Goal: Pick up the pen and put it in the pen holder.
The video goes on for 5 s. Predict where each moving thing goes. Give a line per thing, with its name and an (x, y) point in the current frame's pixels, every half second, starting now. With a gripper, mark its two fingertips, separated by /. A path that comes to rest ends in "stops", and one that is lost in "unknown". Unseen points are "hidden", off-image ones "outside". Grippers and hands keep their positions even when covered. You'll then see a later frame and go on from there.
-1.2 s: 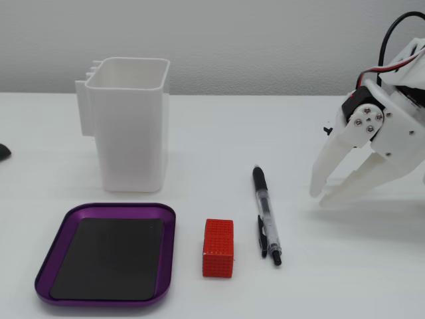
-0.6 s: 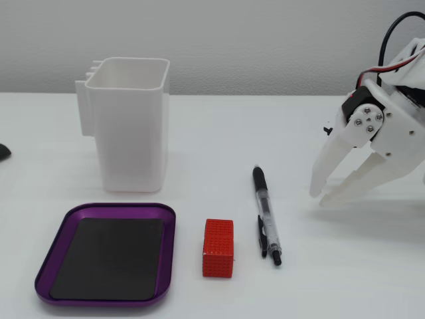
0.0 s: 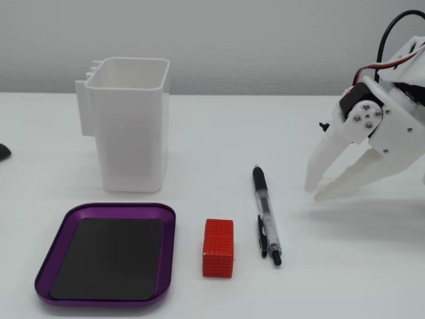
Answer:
black and clear pen: (266, 215) (266, 215) (266, 215) (266, 215) (266, 215) (266, 215) (279, 215) (281, 180) (180, 28) (91, 8) (96, 38)
white robot gripper: (308, 191)/(316, 200) (284, 197)/(309, 204) (259, 202)/(303, 208) (235, 207)/(296, 212) (229, 212)/(288, 220) (246, 211)/(288, 218) (266, 211)/(296, 216) (270, 178)/(290, 181) (179, 29)/(191, 38) (93, 12)/(98, 20) (97, 36)/(103, 50)

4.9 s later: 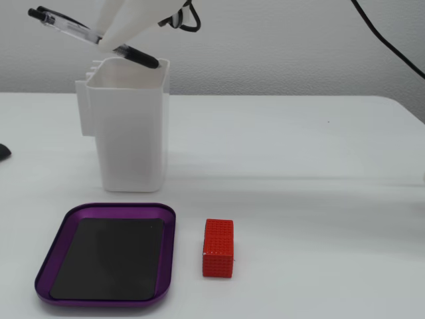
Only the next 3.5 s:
black and clear pen: (96, 38) (106, 71) (121, 126) stops
white robot gripper: (96, 37)/(102, 50) (99, 36)/(108, 53) (103, 36)/(116, 57) outside outside outside outside (323, 195)/(331, 203)

